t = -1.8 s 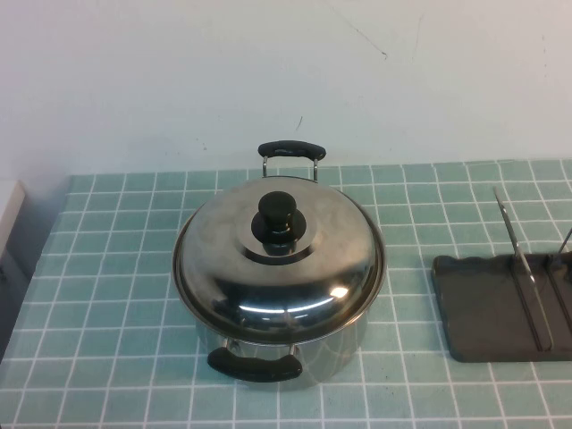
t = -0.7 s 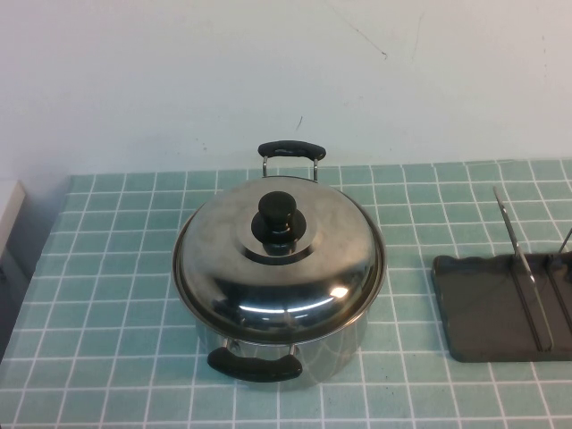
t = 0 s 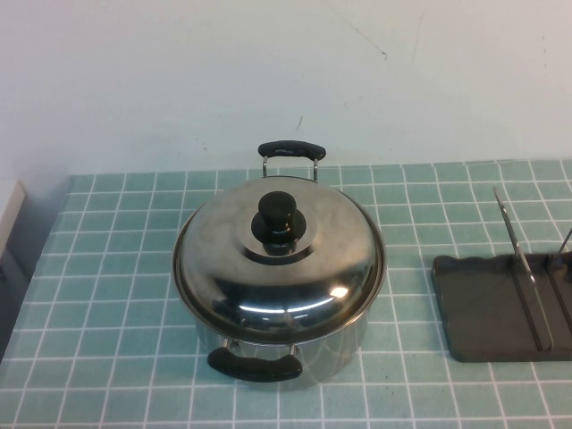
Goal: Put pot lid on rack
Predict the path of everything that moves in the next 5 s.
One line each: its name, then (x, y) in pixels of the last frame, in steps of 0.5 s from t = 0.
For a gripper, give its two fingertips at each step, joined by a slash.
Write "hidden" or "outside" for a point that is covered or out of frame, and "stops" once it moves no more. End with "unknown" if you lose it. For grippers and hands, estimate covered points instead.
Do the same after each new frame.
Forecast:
steel pot lid with black knob: (279, 256) (279, 256) (279, 256) (279, 256) (279, 256) (279, 256) (279, 256) (316, 210) (357, 177) (364, 196) (376, 194)
steel pot with black handles: (279, 274) (279, 274) (279, 274) (279, 274) (279, 274) (279, 274) (279, 274) (284, 279) (289, 284) stops
left gripper: outside outside outside (38, 252)/(31, 370) (146, 198)/(146, 291) (218, 180)/(235, 238) (268, 193)/(285, 222) (312, 139)/(328, 164) (340, 92)/(359, 119) (349, 114)/(368, 139) (356, 120)/(374, 146)

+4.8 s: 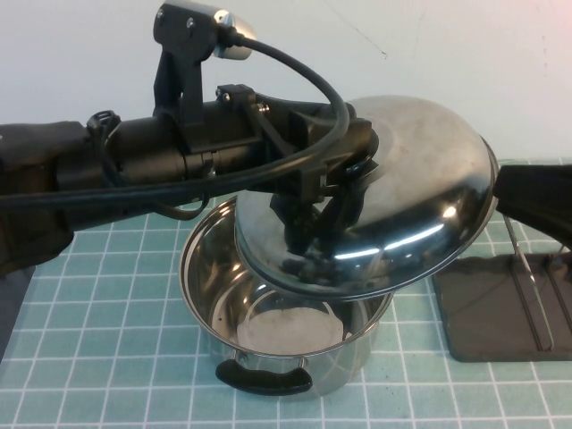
steel pot lid with black knob: (366, 198) (389, 189) (412, 180) (432, 183) (450, 178) (495, 137) (541, 151) (545, 209) (551, 223) (556, 240) (556, 240)
left gripper: (352, 115)/(372, 141) (361, 128)/(377, 154) (370, 141)/(381, 166) (394, 154)/(400, 184) (413, 156)/(414, 192) (349, 126)/(344, 183) (268, 110)/(261, 202) (263, 135)/(258, 223) (263, 137)/(252, 230) (233, 159)/(220, 260) (98, 253)/(106, 368)
right gripper: (497, 179)/(497, 202) (496, 172)/(500, 189) (494, 165)/(503, 176) (489, 166)/(501, 172) (488, 149)/(500, 156) (521, 109)/(532, 116) (554, 132)/(564, 138) (543, 180)/(554, 185) (553, 178)/(561, 184) (568, 174)/(570, 181) outside

